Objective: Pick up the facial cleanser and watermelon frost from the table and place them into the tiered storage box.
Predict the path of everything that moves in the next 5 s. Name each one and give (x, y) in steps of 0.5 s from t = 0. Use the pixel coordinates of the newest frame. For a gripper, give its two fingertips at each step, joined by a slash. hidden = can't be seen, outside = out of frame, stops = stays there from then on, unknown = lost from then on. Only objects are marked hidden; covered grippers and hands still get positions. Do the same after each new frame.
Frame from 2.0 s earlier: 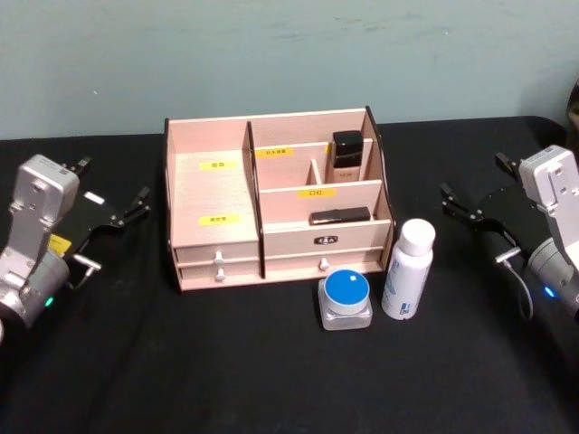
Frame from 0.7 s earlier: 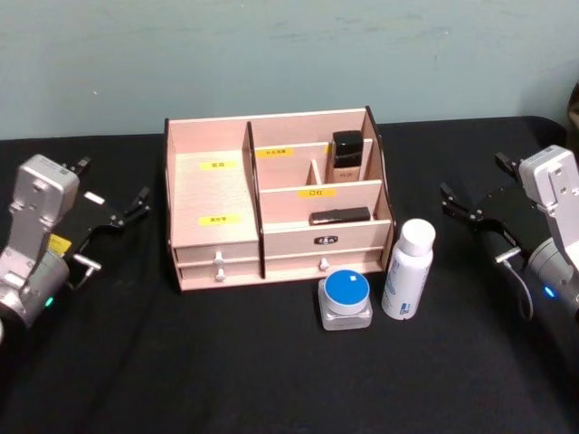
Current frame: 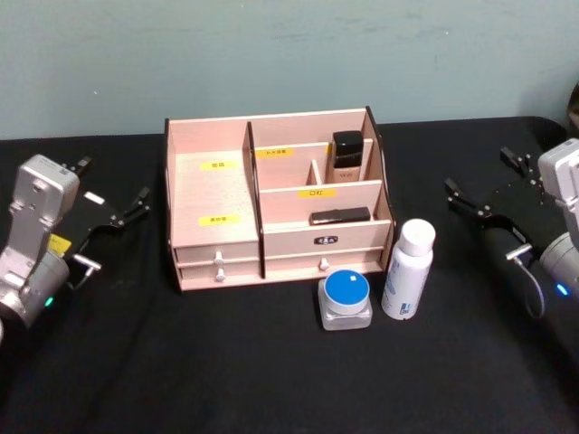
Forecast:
robot's right gripper: (452, 185)/(504, 155) (460, 173)/(516, 135) (448, 220)/(500, 175) (433, 273)/(478, 232) (417, 286)/(459, 248) (400, 278)/(441, 241) (386, 271)/(425, 234) (378, 270)/(417, 233) (382, 266)/(414, 236) (386, 262)/(409, 239) (386, 262)/(409, 239)

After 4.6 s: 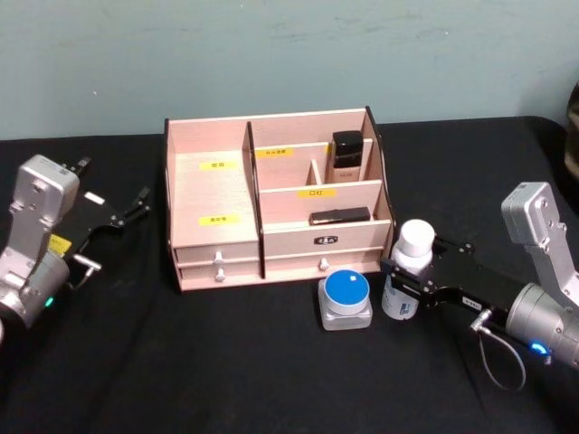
white plastic bottle: (408, 269) (407, 269) (408, 257) (405, 232) (390, 211) (372, 189) (346, 162) (319, 133) (297, 125) (293, 127) (294, 139)
robot's right gripper: (386, 262)/(409, 239) (386, 262)/(409, 240) (387, 253)/(410, 230) (382, 225)/(406, 197) (364, 209)/(388, 180) (347, 183)/(372, 155) (320, 155)/(345, 129) (294, 126)/(319, 101) (272, 118)/(295, 94) (270, 120)/(293, 96) (271, 132)/(294, 109)

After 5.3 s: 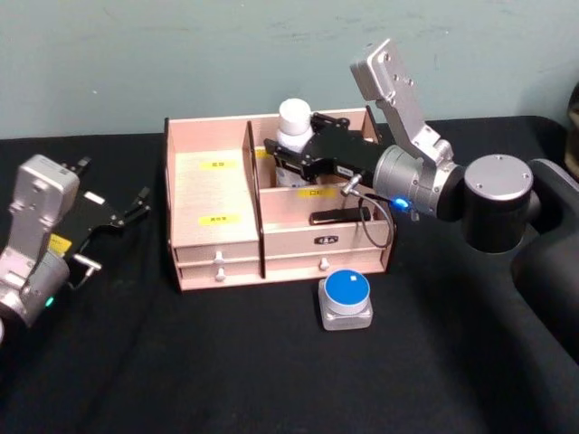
robot's right gripper: (271, 145)/(294, 123) (274, 149)/(296, 127) (271, 151)/(299, 124) (272, 148)/(309, 111) (298, 168)/(337, 123) (330, 251)/(370, 200) (350, 312)/(388, 267) (345, 318)/(381, 275) (338, 316)/(374, 274) (333, 311)/(368, 269) (328, 311)/(363, 270)

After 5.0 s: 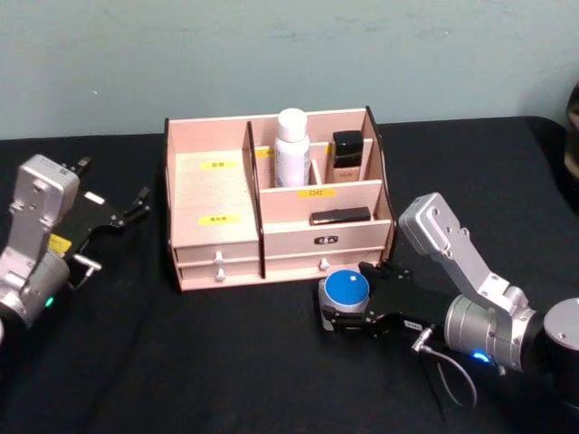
clear jar with blue lid: (345, 300) (344, 301) (343, 299) (341, 294) (339, 289) (301, 263) (247, 233) (223, 203) (217, 188) stops
robot's right gripper: (328, 311)/(363, 270) (328, 311)/(362, 270) (332, 305)/(358, 275) (332, 305)/(358, 275) (330, 295)/(356, 264) (293, 269)/(318, 233) (237, 240)/(262, 203) (212, 207)/(238, 173) (204, 189)/(230, 158) stops

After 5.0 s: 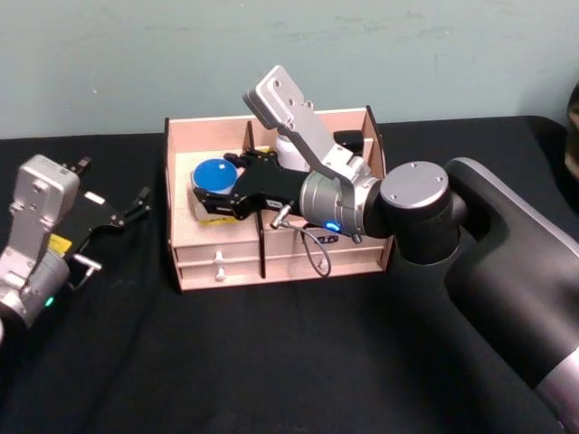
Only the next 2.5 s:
robot's right gripper: (203, 193)/(230, 162) (198, 195)/(235, 153) (200, 176)/(238, 131) (247, 160)/(292, 112) (365, 135)/(421, 97) (431, 141)/(488, 116)

